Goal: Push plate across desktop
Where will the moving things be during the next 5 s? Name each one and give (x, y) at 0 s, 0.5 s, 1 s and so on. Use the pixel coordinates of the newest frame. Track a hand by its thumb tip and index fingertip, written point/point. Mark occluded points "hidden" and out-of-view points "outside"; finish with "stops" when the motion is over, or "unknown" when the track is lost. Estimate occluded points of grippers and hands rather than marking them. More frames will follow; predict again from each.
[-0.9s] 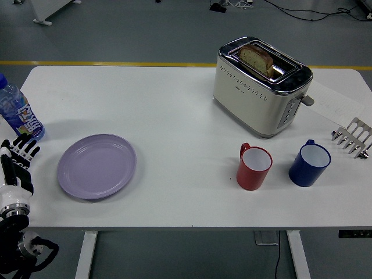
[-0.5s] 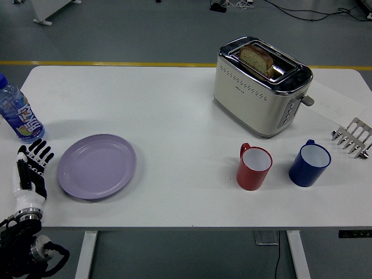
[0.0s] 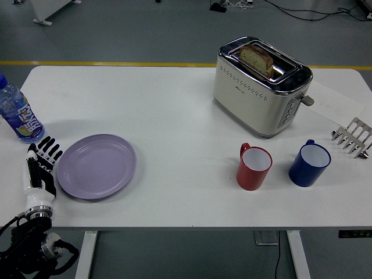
purple plate: (96, 166) (102, 165) (113, 164) (128, 165) (141, 165) (155, 169) (171, 175) (183, 177) (190, 180) (195, 182) (198, 184)
black and white robot hand: (33, 145)/(49, 137) (46, 140)/(62, 134) (59, 137)/(74, 131) (77, 135)/(93, 130) (92, 134)/(108, 129) (109, 135)/(125, 131) (128, 137)/(144, 134) (143, 137)/(159, 135) (152, 137)/(168, 137) (158, 139)/(174, 138) (160, 139)/(177, 139)

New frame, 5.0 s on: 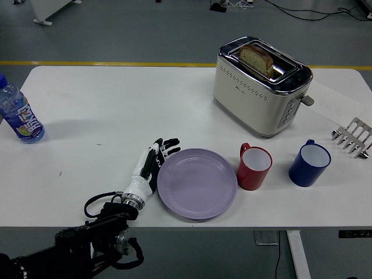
black and white robot hand: (160, 139)/(177, 139) (146, 136)/(162, 135) (99, 122)/(116, 118) (54, 118)/(74, 113) (15, 122)/(34, 116) (0, 128)/(9, 122) (0, 127)/(2, 121) (0, 129)/(0, 122) (0, 132)/(0, 126) (0, 130)/(0, 124) (0, 128)/(0, 122)

